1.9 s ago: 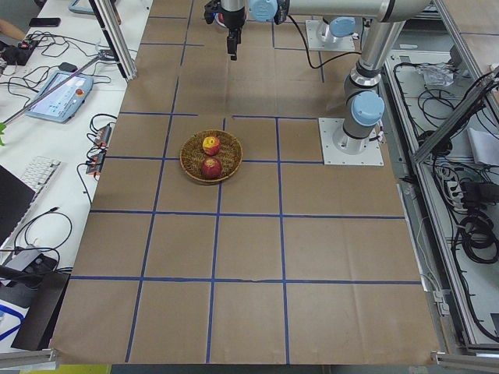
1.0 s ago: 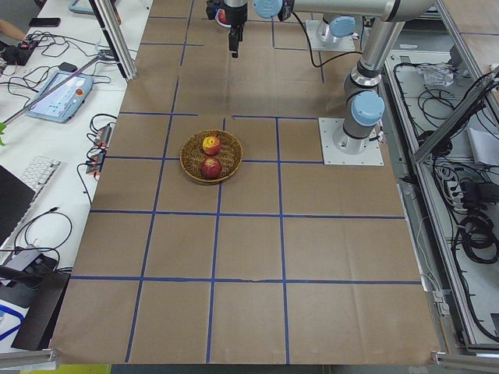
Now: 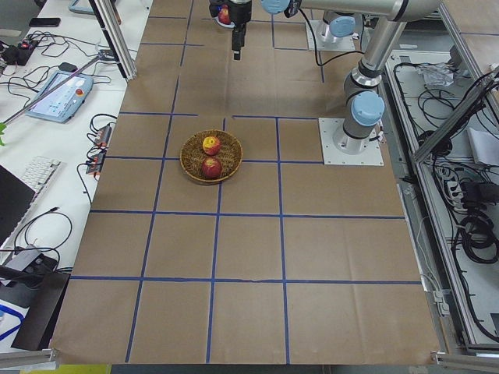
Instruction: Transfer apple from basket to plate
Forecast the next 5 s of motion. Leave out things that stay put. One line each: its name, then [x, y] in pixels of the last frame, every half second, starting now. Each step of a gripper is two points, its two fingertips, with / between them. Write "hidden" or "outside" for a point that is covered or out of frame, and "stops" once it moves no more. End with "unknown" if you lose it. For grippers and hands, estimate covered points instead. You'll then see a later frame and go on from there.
red and yellow apple: [211, 145] [211, 145] [211, 145] [211, 145] [211, 145] [211, 145] [211, 145] [211, 144] [210, 141] [210, 139] [211, 117]
robot's left gripper: [238, 60]/[241, 48] [237, 67]/[240, 54] [231, 79]/[233, 65] [212, 105]/[219, 90] [201, 132]/[209, 116] [201, 141]/[209, 126] [201, 146]/[209, 130] [205, 153]/[212, 138] [210, 154]/[216, 139] [210, 150]/[214, 140] [206, 124]/[210, 115]

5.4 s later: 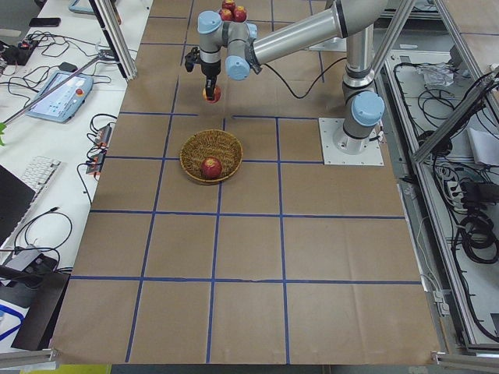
red and yellow apple: [212, 93] [223, 77] [225, 70] stops
robot's left gripper: [212, 99]/[214, 90] [225, 83]/[225, 75] [226, 75]/[226, 68] [227, 75]/[227, 68] [228, 78]/[229, 70] [228, 74]/[229, 61] [228, 63]/[229, 48] [248, 50]/[249, 34] [253, 52]/[254, 35] [251, 55]/[252, 39] [254, 58]/[255, 42]
robot's right gripper: outside outside outside outside outside outside outside outside [228, 22]/[230, 11] [225, 61]/[227, 49] [226, 77]/[228, 65]

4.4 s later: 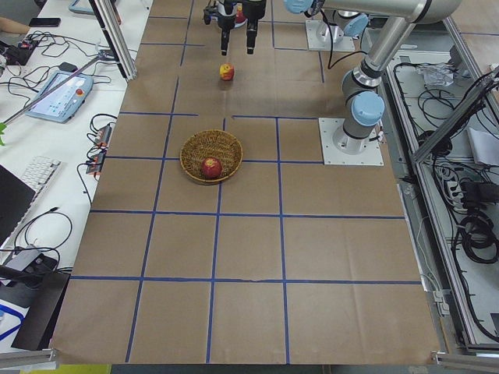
red and yellow apple: [227, 72] [227, 72] [227, 71] [224, 66] [222, 58] [223, 30] [225, 3] [226, 2] stops
robot's right gripper: [225, 55]/[227, 43] [226, 76]/[228, 64] [227, 80]/[228, 68] [227, 80]/[228, 71] [220, 66]/[222, 59] [215, 29]/[215, 23] [225, 9]/[225, 3] [233, 4]/outside [233, 6]/[232, 1] stops

